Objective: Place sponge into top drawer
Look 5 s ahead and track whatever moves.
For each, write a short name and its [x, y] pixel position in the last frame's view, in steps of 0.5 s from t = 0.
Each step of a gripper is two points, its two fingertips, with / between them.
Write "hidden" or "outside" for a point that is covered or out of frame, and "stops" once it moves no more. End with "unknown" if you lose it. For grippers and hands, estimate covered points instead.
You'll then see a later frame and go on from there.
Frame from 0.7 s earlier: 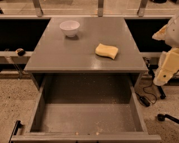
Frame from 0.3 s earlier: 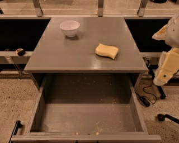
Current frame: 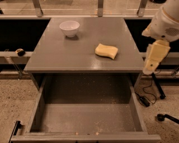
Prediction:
yellow sponge: [107, 51] [107, 51] [107, 51] [106, 52] [103, 52] [105, 54] [108, 58] [110, 64] [110, 73] [110, 85] [110, 93]
robot gripper with yellow fingers: [147, 73]/[142, 34] [131, 64]/[128, 33] [120, 62]/[119, 36] [114, 62]/[114, 42] [110, 61]/[109, 50] [112, 62]/[111, 52] [116, 66]/[115, 53] [119, 73]/[116, 58] [119, 81]/[116, 66] [119, 93]/[116, 79] [119, 101]/[115, 87]

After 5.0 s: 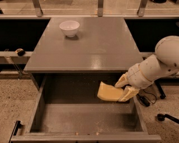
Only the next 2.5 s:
yellow sponge: [110, 93] [106, 104] [103, 108] [102, 108] [101, 108] [101, 109]
robot gripper with yellow fingers: [119, 101]/[115, 87] [114, 112]/[111, 98] [111, 116]/[108, 102] [109, 116]/[106, 103] [109, 118]/[105, 102] [116, 125]/[105, 92]

